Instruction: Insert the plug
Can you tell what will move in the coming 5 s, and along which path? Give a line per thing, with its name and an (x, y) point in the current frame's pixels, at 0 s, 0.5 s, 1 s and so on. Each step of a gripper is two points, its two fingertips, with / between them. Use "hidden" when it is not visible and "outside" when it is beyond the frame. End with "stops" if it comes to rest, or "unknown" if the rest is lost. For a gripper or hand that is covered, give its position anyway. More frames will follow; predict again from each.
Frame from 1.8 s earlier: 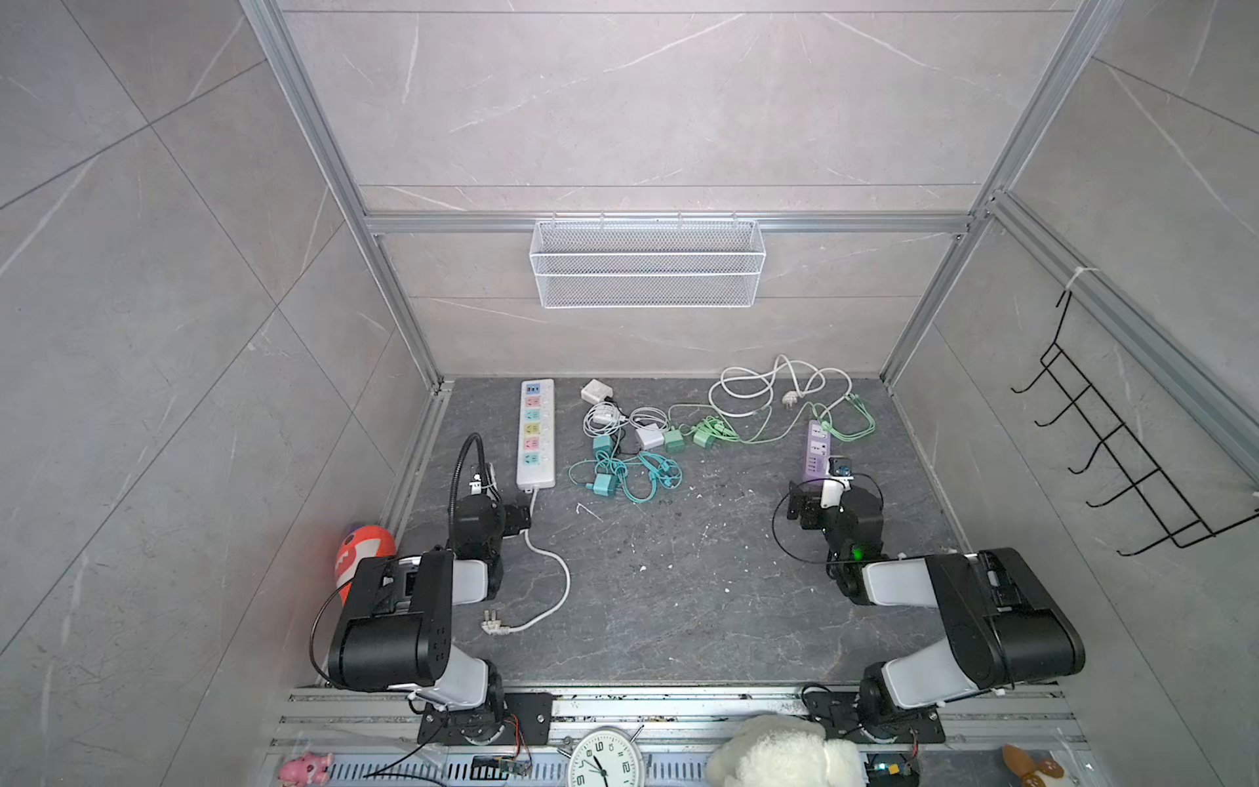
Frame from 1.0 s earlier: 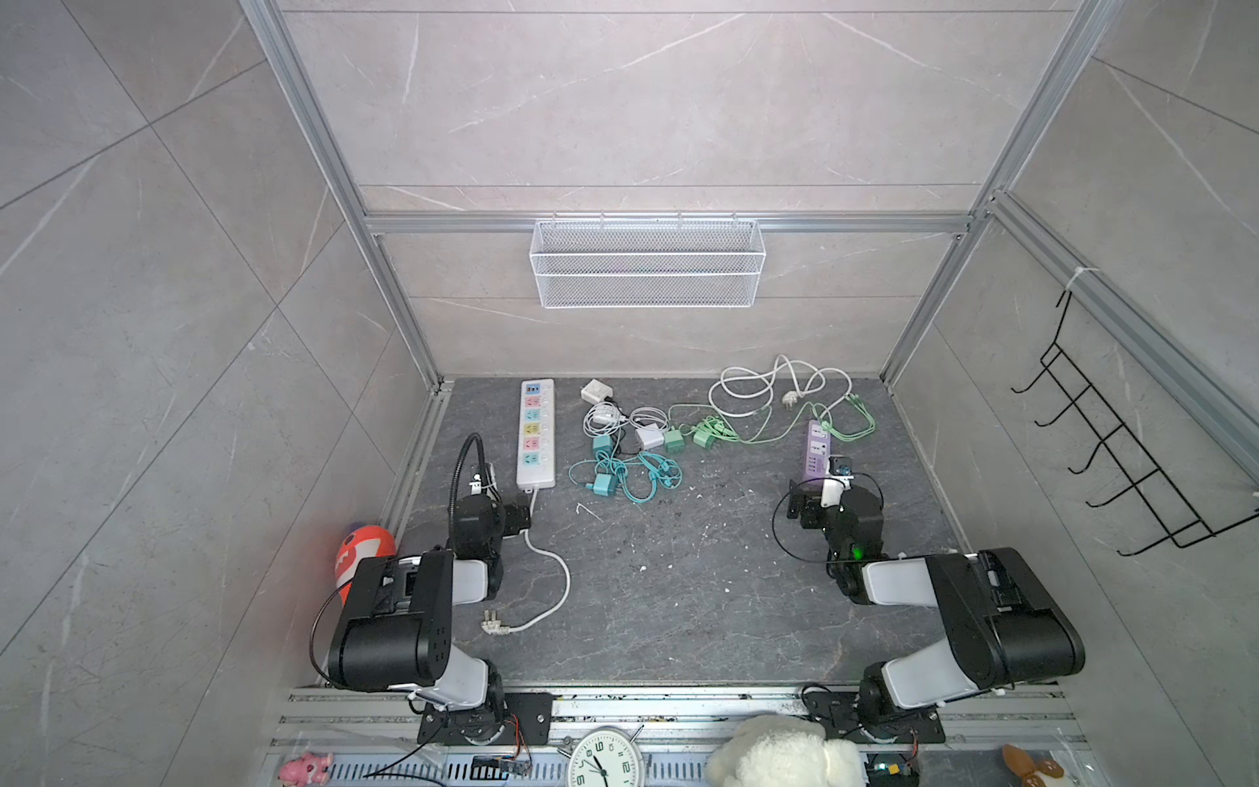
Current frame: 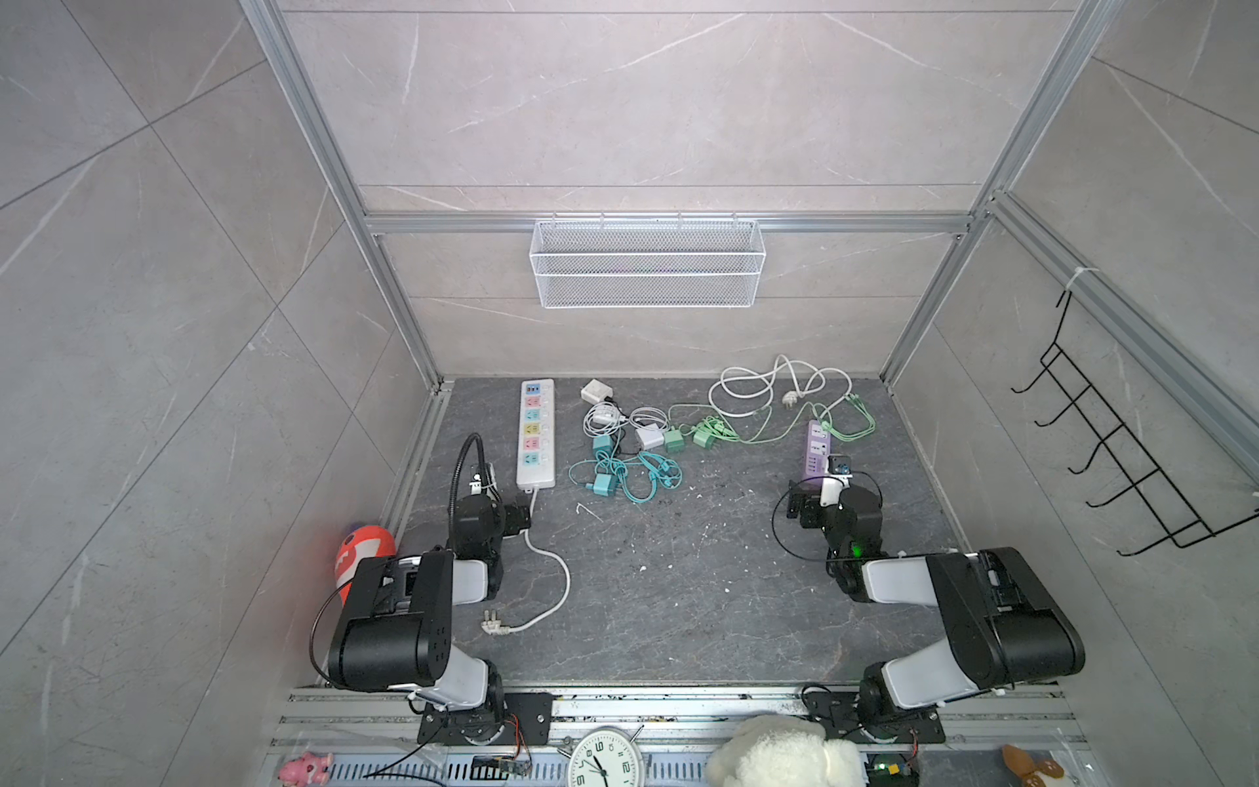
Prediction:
white power strip: (535, 433) (535, 433) (535, 433) (535, 433) (535, 433) (535, 433) (535, 433) (535, 433) (534, 436) (543, 432) (585, 432)
robot's left gripper: (472, 498)/(519, 493) (464, 482)/(513, 473) (469, 502)/(515, 480) (489, 535)/(529, 504) (492, 533)/(533, 504) (503, 485)/(542, 461) (519, 456)/(559, 442) (519, 461)/(560, 452) (523, 460)/(556, 454) (512, 468)/(549, 462) (561, 465)/(598, 477)
robot's right gripper: (790, 482)/(837, 482) (799, 456)/(849, 458) (750, 490)/(800, 486) (783, 509)/(840, 516) (761, 520)/(815, 523) (735, 518)/(786, 516) (713, 497)/(762, 493) (708, 497)/(756, 492) (712, 502)/(760, 496) (722, 501)/(771, 496) (748, 494)/(800, 492)

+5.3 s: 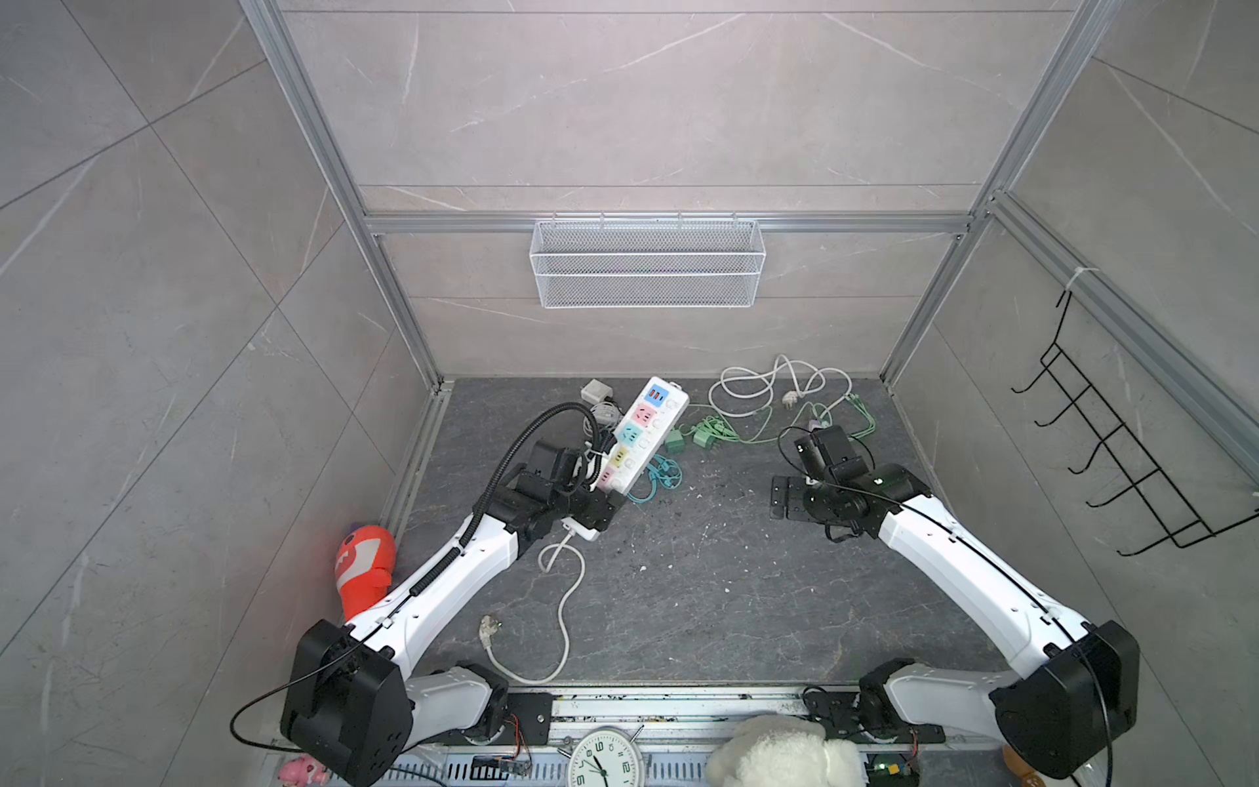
white power strip: (627, 453) (661, 516) (694, 580) stops
robot's left gripper: (589, 477)/(622, 500) (636, 527)/(655, 566) (649, 563)/(654, 607) (658, 558)/(661, 601) (661, 555)/(664, 605) (659, 552)/(665, 605) (619, 486)/(656, 523) (556, 494)/(603, 479) (576, 504)/(612, 476) (590, 494)/(619, 467) (594, 493)/(616, 474)
robot's right gripper: (775, 500)/(829, 505) (784, 507)/(838, 514) (779, 512)/(832, 518) (766, 512)/(817, 516) (760, 512)/(810, 514) (761, 511)/(810, 512) (746, 495)/(793, 496) (729, 498)/(776, 497) (727, 502)/(773, 500) (724, 512)/(769, 509) (724, 513)/(769, 509)

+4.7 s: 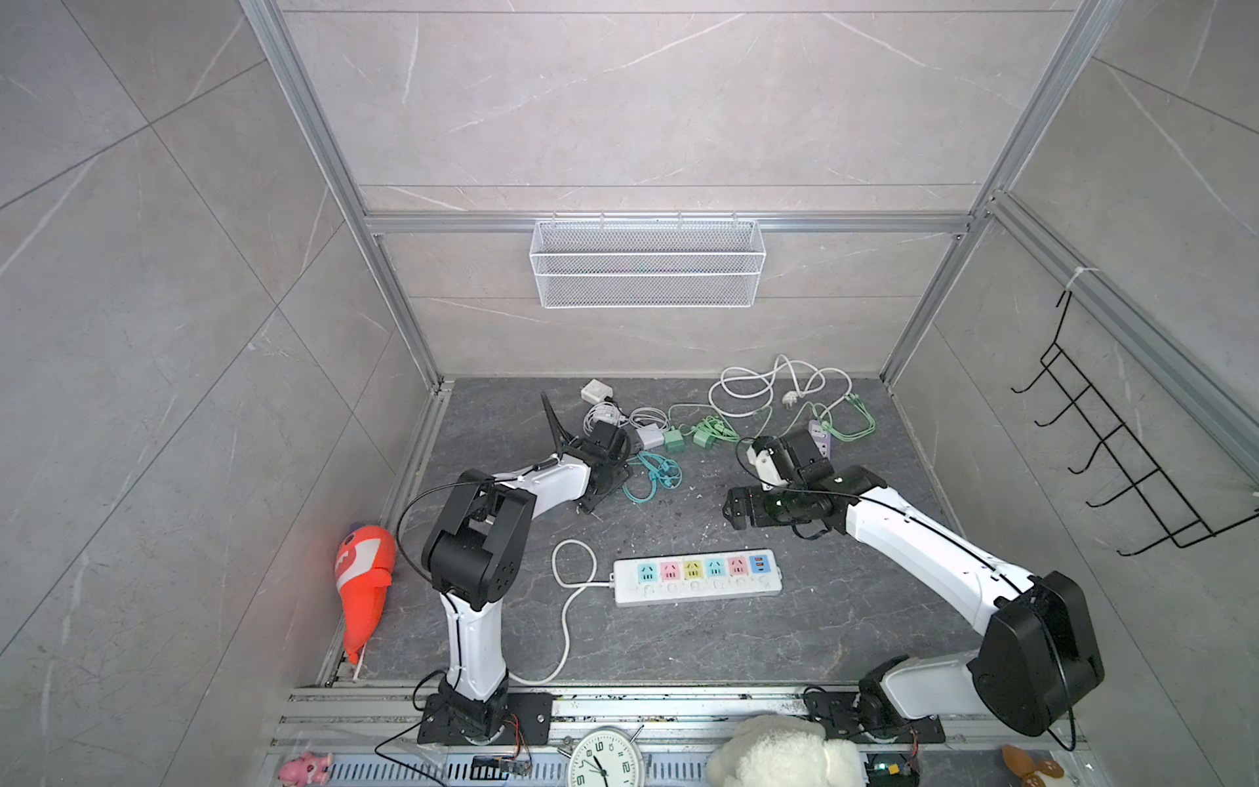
teal charger plug: hidden hidden hidden hidden hidden (600, 466) (642, 466) (671, 477) (675, 485) (675, 486) (676, 472)
teal charger plug: hidden hidden hidden (594, 449) (596, 449) (604, 449) hidden (629, 478) (629, 478) (629, 478) hidden
teal cable bundle: (641, 474) (641, 474) (638, 473) (633, 472) (635, 472) (640, 472) (659, 476) (685, 487) (696, 496) stops
robot's left gripper: (591, 496)/(618, 471) (592, 492)/(612, 475) (551, 521)/(581, 499) (545, 524)/(573, 506) (559, 511)/(577, 503) (584, 478)/(603, 478) (631, 455)/(648, 464) (663, 480)/(678, 495) (670, 484)/(684, 500) stops
robot's right gripper: (724, 513)/(769, 509) (724, 513)/(769, 509) (720, 515)/(763, 512) (717, 515)/(760, 512) (729, 514)/(774, 511) (741, 518)/(789, 520) (718, 505)/(760, 511) (699, 485)/(730, 491) (678, 482)/(698, 484) (665, 488)/(683, 489) (667, 489)/(678, 489)

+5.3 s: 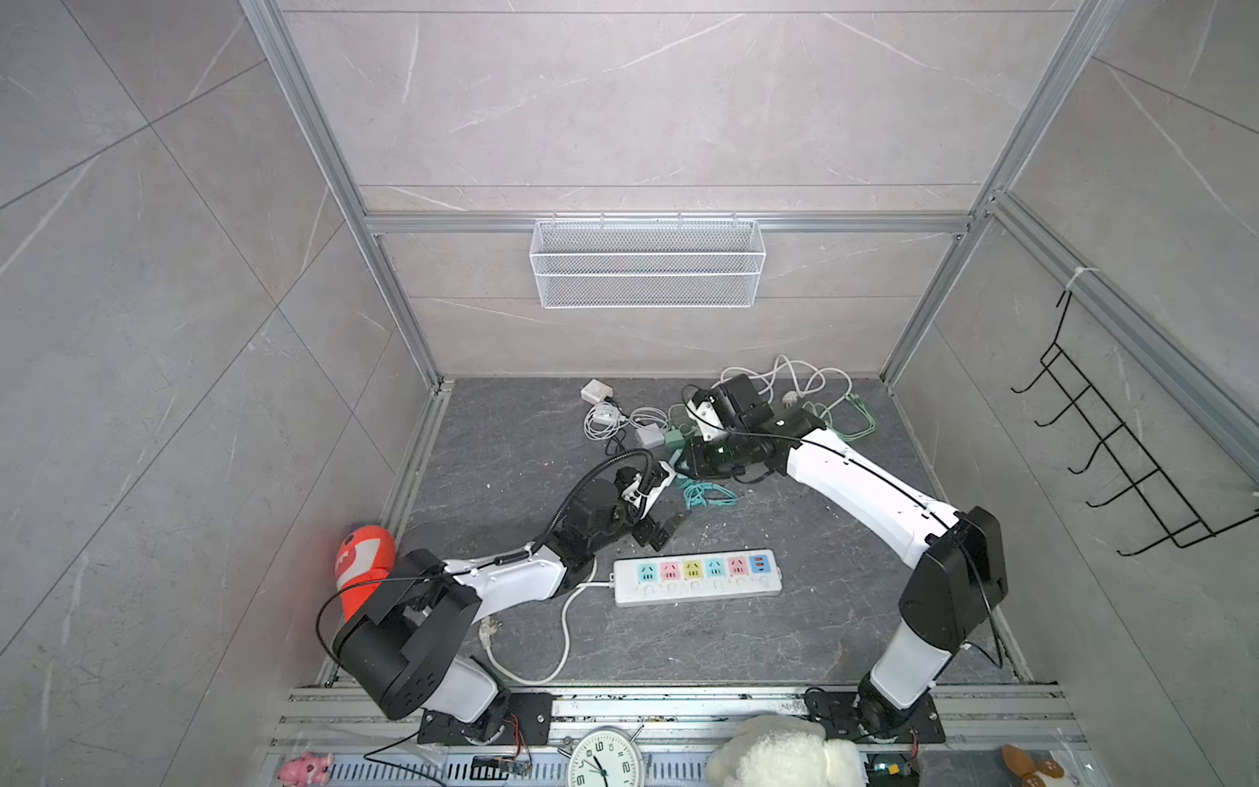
teal charger plug: (677, 462) (661, 432) (646, 477) (663, 531) (657, 548) (657, 551) (651, 547) (632, 531) (646, 521) stops
teal cable bundle: (706, 492) (701, 469) (686, 474) (679, 486) hidden hidden hidden hidden hidden hidden hidden
robot's left gripper: (657, 474)/(689, 512) (574, 480)/(623, 498) (537, 520)/(589, 524) (536, 543)/(588, 541) (552, 594)/(593, 587) (562, 617)/(588, 610) (569, 559)/(590, 550) (573, 545)/(595, 538) stops
robot's right gripper: (678, 468)/(689, 468) (661, 408)/(673, 407) (644, 516)/(654, 510) (663, 536)/(671, 527) (657, 558)/(664, 547) (662, 565)/(669, 553) (657, 563)/(663, 552) (644, 541)/(650, 530) (647, 528)/(652, 518) (647, 535)/(653, 524) (652, 539)/(657, 528)

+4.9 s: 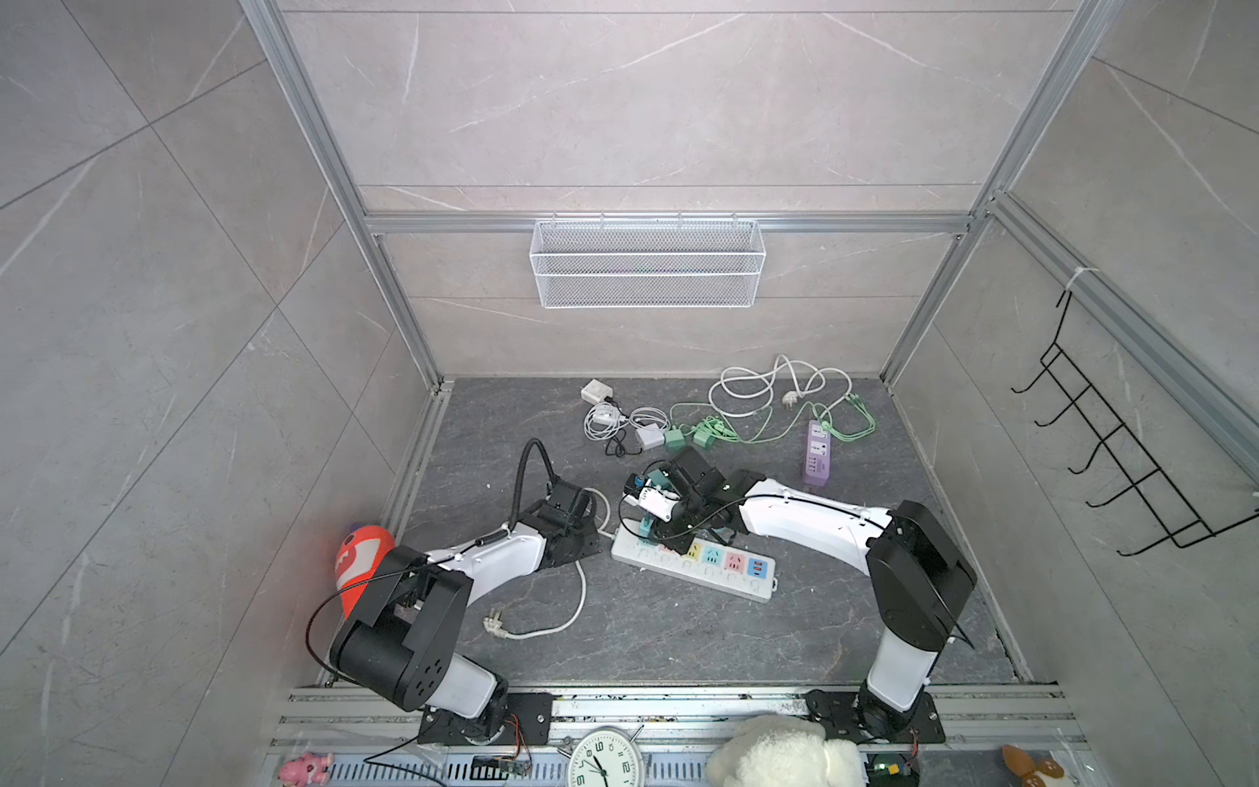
white power strip: (692, 563) (692, 563) (692, 563) (692, 562) (691, 562) (673, 567) (647, 574) stops
teal charger plug: (647, 525) (647, 525) (644, 526) (642, 530) (641, 533) (623, 537) (596, 545) stops
robot's left gripper: (573, 549)/(596, 541) (573, 549)/(596, 541) (573, 548)/(596, 540) (573, 547)/(596, 540) (568, 550)/(601, 541) (540, 546)/(580, 534) (514, 547)/(557, 532) (512, 546)/(558, 530) (510, 509)/(559, 496) (591, 465)/(634, 476) (625, 479)/(659, 500)
robot's right gripper: (651, 538)/(656, 527) (650, 539)/(655, 528) (649, 538)/(654, 527) (648, 539)/(653, 528) (647, 545)/(653, 533) (631, 545)/(637, 534) (594, 561)/(603, 545) (600, 578)/(616, 550) (636, 597)/(653, 569) (714, 537)/(743, 527) (711, 448)/(739, 452)

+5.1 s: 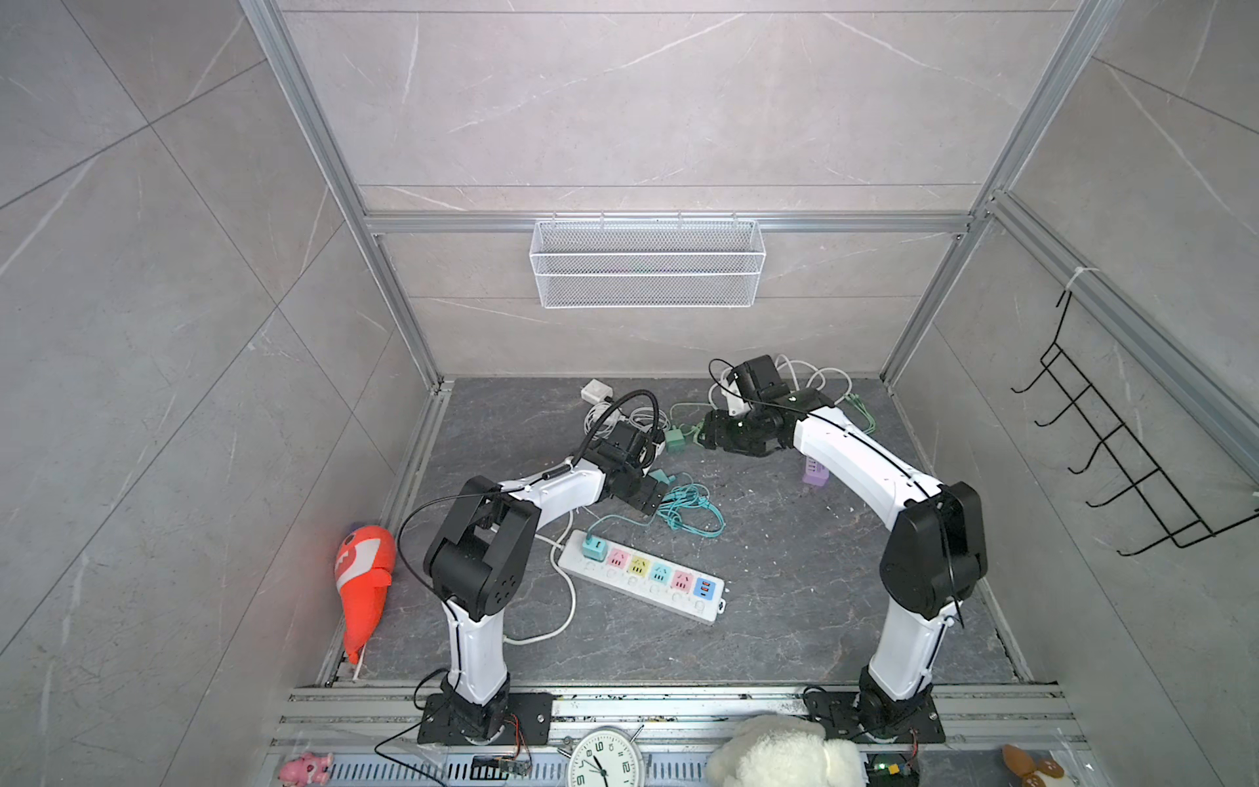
teal charger plug: (657, 480) hidden hidden (659, 468) (664, 447) (665, 440) (665, 454) (676, 499) stops
teal cable bundle: (683, 510) (683, 510) (683, 509) (683, 508) (679, 501) (678, 491) (678, 485) (662, 499) stops
robot's left gripper: (627, 477)/(661, 498) (636, 465)/(667, 484) (635, 470)/(661, 487) (642, 473)/(660, 487) (640, 475)/(655, 484) (642, 402)/(660, 411) (658, 461)/(675, 475) (669, 498)/(685, 514) stops
robot's right gripper: (698, 439)/(724, 444) (678, 448)/(701, 453) (695, 444)/(719, 450) (701, 453)/(724, 460) (732, 464)/(755, 473) (755, 485)/(781, 495) (703, 414)/(716, 422) (703, 484)/(711, 482) (703, 523)/(716, 522) (688, 509)/(702, 509) (668, 503)/(681, 502)

